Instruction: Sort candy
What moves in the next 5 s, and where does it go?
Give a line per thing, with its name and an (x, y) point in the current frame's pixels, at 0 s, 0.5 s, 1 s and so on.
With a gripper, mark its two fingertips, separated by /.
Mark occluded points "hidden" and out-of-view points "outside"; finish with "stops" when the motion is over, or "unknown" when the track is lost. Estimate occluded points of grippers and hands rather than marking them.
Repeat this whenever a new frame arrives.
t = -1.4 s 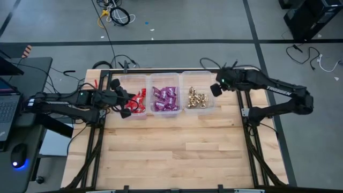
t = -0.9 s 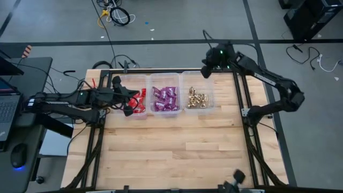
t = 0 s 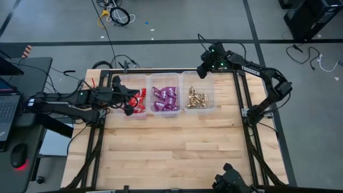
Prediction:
robot's left gripper: (139, 91)/(139, 91) (139, 91)/(139, 91) (139, 91)/(139, 91) (132, 100)/(132, 100) (138, 101)/(138, 101) (141, 100)/(141, 100) (142, 97)/(142, 97) (140, 92)/(140, 92) (140, 106)/(140, 106) (134, 106)/(134, 106) (116, 113)/(116, 113)
robot's right gripper: (197, 69)/(197, 69) (196, 70)/(196, 70) (206, 63)/(206, 63) (224, 83)/(224, 83) (219, 94)/(219, 94) (216, 99)/(216, 99) (215, 99)/(215, 99) (219, 99)/(219, 99) (214, 99)/(214, 99) (209, 103)/(209, 103) (222, 108)/(222, 108)

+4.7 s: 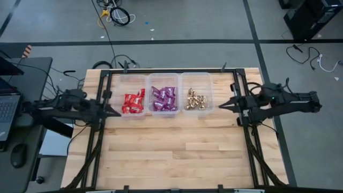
robot's left gripper: (123, 116)/(123, 116) (122, 114)/(122, 114) (125, 118)/(125, 118) (126, 122)/(126, 122) (132, 119)/(132, 119) (134, 115)/(134, 115) stops
robot's right gripper: (218, 107)/(218, 107) (223, 110)/(223, 110) (222, 113)/(222, 113) (217, 115)/(217, 115) stops

